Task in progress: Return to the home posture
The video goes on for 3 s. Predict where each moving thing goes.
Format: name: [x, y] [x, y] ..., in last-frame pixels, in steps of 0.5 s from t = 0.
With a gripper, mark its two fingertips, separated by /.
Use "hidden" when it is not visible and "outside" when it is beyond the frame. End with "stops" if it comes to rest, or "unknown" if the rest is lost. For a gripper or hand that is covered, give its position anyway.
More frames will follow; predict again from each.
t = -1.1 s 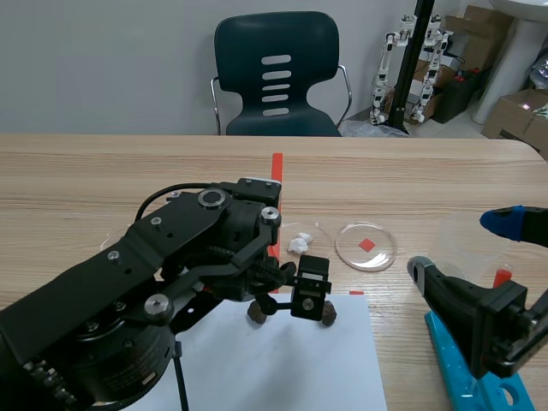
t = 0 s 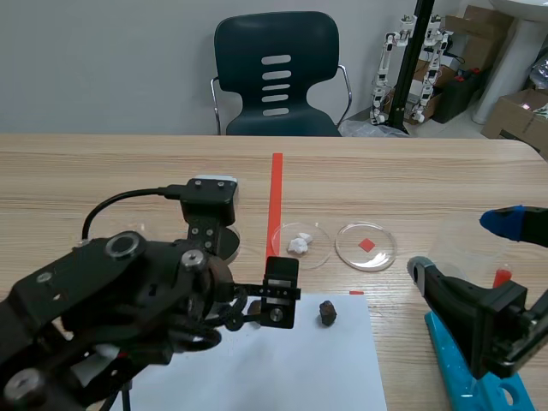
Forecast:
robot's left gripper: [190, 280]/[264, 283] [126, 260]/[210, 279] [43, 238]/[137, 280] [50, 222]/[149, 272] stops

